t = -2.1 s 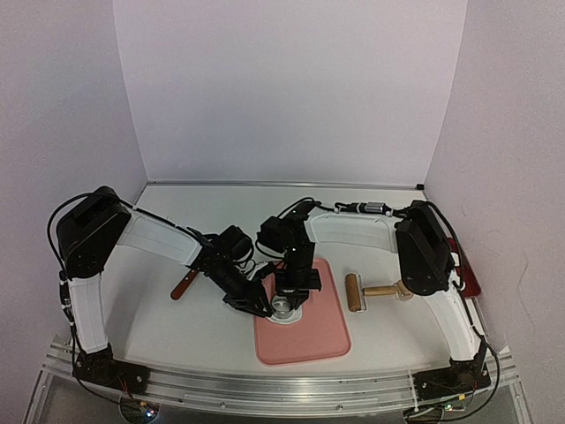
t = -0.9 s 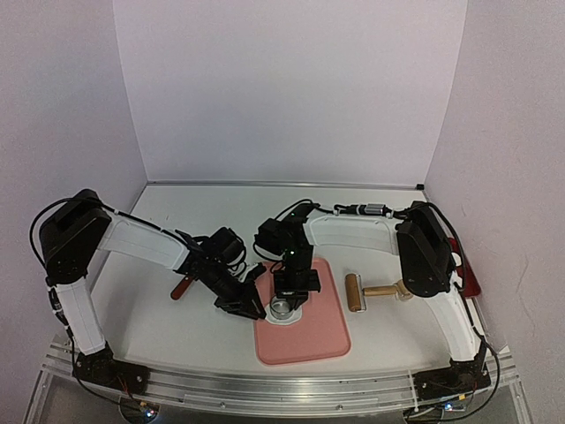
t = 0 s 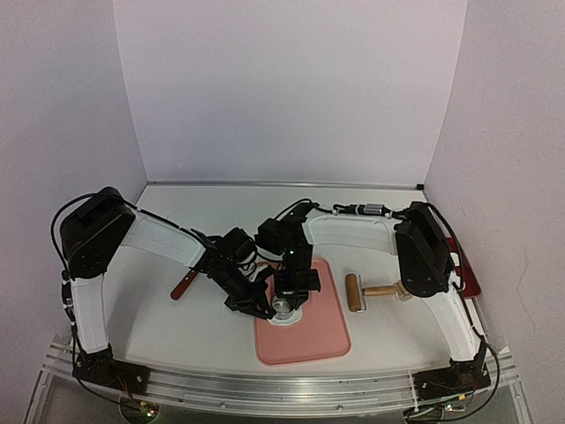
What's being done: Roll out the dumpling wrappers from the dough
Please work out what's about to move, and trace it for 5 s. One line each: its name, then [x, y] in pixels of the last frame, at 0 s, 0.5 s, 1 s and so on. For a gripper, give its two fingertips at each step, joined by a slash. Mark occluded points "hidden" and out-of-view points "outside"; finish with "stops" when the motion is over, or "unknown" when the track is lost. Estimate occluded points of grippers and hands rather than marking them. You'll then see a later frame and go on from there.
white dough sheet with hole: [284, 313] [283, 312] [284, 311] [285, 309] [286, 309] [288, 308] [291, 307] [294, 306] stops
left gripper: [269, 319]/[274, 315] [266, 316]/[269, 313] [266, 310]/[271, 308] [270, 304]/[274, 301] [273, 303]/[277, 300] [275, 303]/[279, 300] [278, 301]/[282, 297] [283, 297]/[287, 295] [285, 298]/[289, 295] stops
right gripper: [290, 308]/[296, 309] [290, 308]/[296, 309] [290, 308]/[296, 309] [290, 309]/[296, 309] [290, 309]/[296, 309] [289, 310]/[299, 310] [291, 310]/[307, 308] [295, 305]/[318, 300] [295, 305]/[316, 298] [294, 305]/[311, 298] [292, 307]/[308, 299]

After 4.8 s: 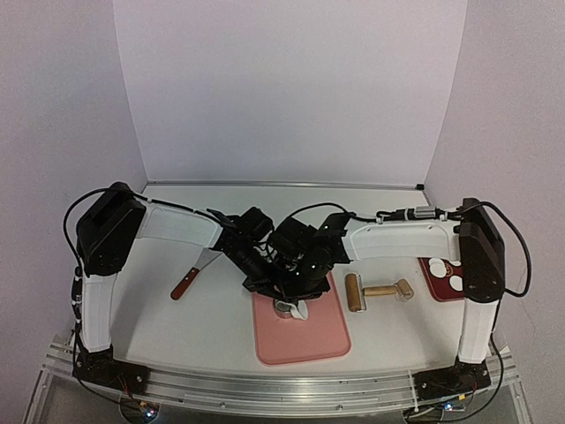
white dough sheet with hole: [298, 307] [298, 307] [298, 306] hidden hidden [298, 302] [297, 301] [297, 300] [298, 300] [301, 300] [307, 298]
left gripper: [288, 299]/[292, 296] [288, 299]/[292, 296] [288, 294]/[292, 291] [287, 294]/[292, 290] [285, 293]/[290, 289] [286, 291]/[290, 286] [271, 269]/[285, 263] [259, 271]/[276, 265] [260, 290]/[276, 288] [266, 299]/[281, 300] [266, 301]/[282, 302]
right gripper: [294, 306]/[309, 298] [290, 309]/[307, 303] [286, 317]/[305, 311] [288, 319]/[304, 313] [288, 317]/[301, 313] [293, 306]/[300, 304] [296, 299]/[302, 298] [293, 303]/[300, 303] [293, 303]/[299, 303] [299, 301]/[305, 301] [306, 298]/[312, 298]

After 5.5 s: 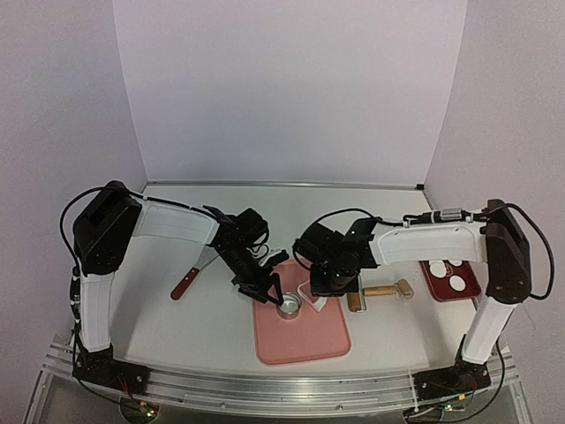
metal ring cutter: [289, 306] [289, 306] [289, 306] [289, 306] [289, 306] [288, 314] [287, 324] [290, 318] [287, 316] [295, 320] [299, 321]
white dough sheet with hole: [313, 296] [305, 279] [308, 285] [310, 290] [310, 290] hidden hidden hidden hidden [308, 291] [308, 291]
round white dumpling wrapper: [289, 309] [289, 309] [289, 309] [289, 309] [289, 309] [288, 317] [287, 326] [290, 320] [287, 318] [295, 321] [299, 323]
left gripper: [266, 302]/[282, 304] [242, 270]/[262, 268] [208, 254]/[232, 251] [195, 260]/[221, 255] [193, 267]/[218, 260] [191, 270]/[216, 263] [189, 273]/[214, 266] [192, 269]/[216, 260] [226, 293]/[250, 283] [251, 322]/[279, 311] [264, 329]/[292, 317]
right gripper: [313, 295]/[320, 295] [301, 276]/[308, 276] [296, 267]/[314, 266] [287, 284]/[308, 280] [289, 299]/[304, 296] [290, 311]/[301, 309] [290, 323]/[298, 322] [294, 318]/[300, 318] [293, 317]/[299, 318] [303, 320]/[308, 320] [307, 321]/[313, 321]

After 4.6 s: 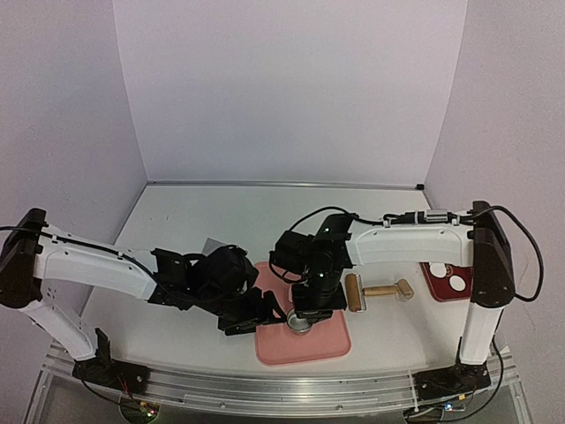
metal ring cutter: [299, 322] [299, 321] [303, 317] [300, 316] [294, 315] [308, 298] [333, 272] [353, 251] [352, 255] stops
left gripper: [256, 330]/[286, 320] [267, 329]/[295, 315] [268, 324]/[300, 311] [265, 328]/[297, 314] [258, 332]/[292, 321] [245, 296]/[273, 285] [219, 258]/[243, 246] [181, 244]/[211, 231] [166, 273]/[199, 268] [170, 283]/[196, 282] [186, 286]/[201, 286]
right gripper: [307, 322]/[313, 322] [307, 321]/[313, 321] [311, 316]/[317, 316] [308, 315]/[313, 315] [302, 314]/[307, 314] [317, 298]/[322, 298] [342, 273]/[347, 273] [361, 253]/[366, 253] [360, 251]/[370, 253] [361, 235]/[380, 238] [367, 229]/[386, 235]

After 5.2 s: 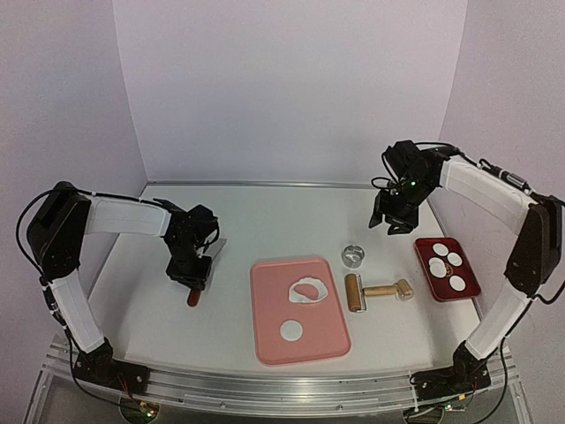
metal scraper with wooden handle: [204, 269] [240, 254] [269, 248] [281, 246] [290, 236] [295, 247] [296, 261] [293, 257] [286, 238] [280, 219] [275, 204]
left gripper: [193, 287]/[203, 288] [237, 280]/[247, 275] [270, 276]/[280, 269] [282, 275]/[292, 267] [259, 266]/[283, 251] [241, 248]/[266, 231] [249, 244]/[262, 233] [261, 243]/[265, 237] [254, 222]/[256, 216] [247, 202]/[248, 196] [239, 190]/[239, 184]
right gripper: [370, 227]/[388, 234] [316, 226]/[335, 238] [286, 236]/[303, 246] [281, 249]/[290, 256] [284, 244]/[289, 249] [291, 255]/[297, 260] [291, 270]/[298, 277] [291, 265]/[299, 274] [301, 243]/[311, 261] [310, 222]/[323, 247] [318, 198]/[324, 228]

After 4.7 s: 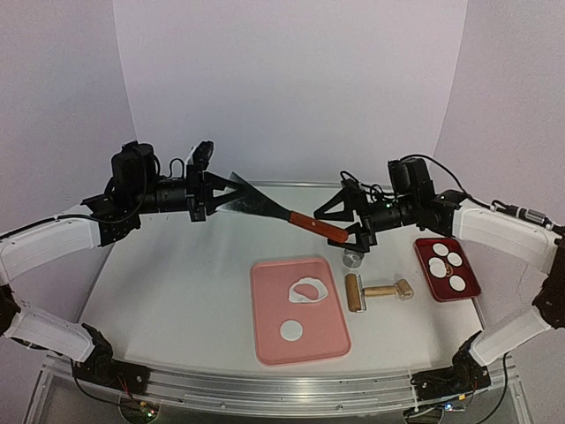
round white dumpling wrapper: [291, 330] [291, 330] [291, 330] [291, 330] [291, 330] [291, 330] [291, 330] [291, 330] [283, 329] [271, 326] [264, 325]
metal scraper with wooden handle: [277, 211] [274, 199] [273, 194] [272, 194] [299, 231] [339, 284] [352, 319] [345, 320] [335, 321] [322, 321] [315, 322]
left gripper: [245, 193]/[245, 187] [236, 188]/[236, 182] [234, 185]/[234, 180] [235, 186]/[235, 180] [226, 250]/[248, 229] [231, 300]/[261, 287] [241, 311]/[266, 304] [245, 317]/[259, 314] [246, 316]/[256, 314] [247, 313]/[254, 312] [247, 312]/[252, 310]
right gripper: [314, 214]/[328, 241] [320, 189]/[322, 220] [320, 194]/[321, 215] [319, 201]/[319, 212] [335, 228]/[339, 237] [375, 269]/[381, 276] [387, 301]/[394, 307] [378, 307]/[384, 313] [369, 310]/[375, 316] [359, 312]/[365, 318] [353, 313]/[358, 319]

